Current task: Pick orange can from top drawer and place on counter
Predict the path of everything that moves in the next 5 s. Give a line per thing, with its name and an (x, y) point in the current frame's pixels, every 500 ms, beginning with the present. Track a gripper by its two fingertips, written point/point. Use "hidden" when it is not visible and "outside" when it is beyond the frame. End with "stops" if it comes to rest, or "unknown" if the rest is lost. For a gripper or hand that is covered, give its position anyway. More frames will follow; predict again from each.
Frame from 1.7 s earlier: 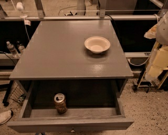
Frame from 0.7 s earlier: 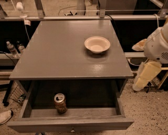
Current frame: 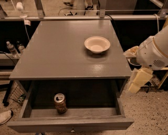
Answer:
robot gripper: (128, 93)/(124, 54) (122, 107)/(118, 64) (106, 121)/(106, 78) (91, 130)/(95, 89) (90, 129)/(94, 89) (83, 124)/(88, 88) (76, 121)/(83, 87) (69, 118)/(78, 87) (65, 116)/(76, 87) (60, 116)/(73, 88) (56, 117)/(69, 89)

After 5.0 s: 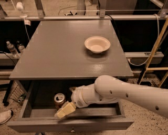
orange can: (61, 103) (61, 103) (61, 103) (60, 104) (60, 105) (72, 101) (84, 97) (84, 97) (84, 95) (85, 90) (88, 82)
robot gripper: (56, 117)/(69, 89) (54, 117)/(67, 89) (52, 117)/(65, 90) (52, 111)/(59, 95) (52, 108)/(56, 97) (65, 103)/(69, 93) (78, 99)/(82, 88) (77, 99)/(81, 88) (77, 98)/(81, 86) (78, 94)/(82, 81) (81, 86)/(83, 73)

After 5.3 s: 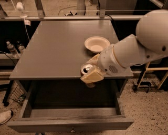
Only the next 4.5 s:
orange can: (88, 75) (86, 68) (82, 63) (82, 60) (83, 58) (84, 58) (83, 59) (83, 59) stops
robot gripper: (81, 79)/(83, 66) (78, 71)/(81, 58) (73, 64)/(78, 52) (73, 61)/(78, 50) (74, 58)/(80, 48) (76, 57)/(82, 46) (76, 58)/(83, 45) (77, 60)/(86, 44) (78, 62)/(89, 42) (78, 63)/(91, 41)

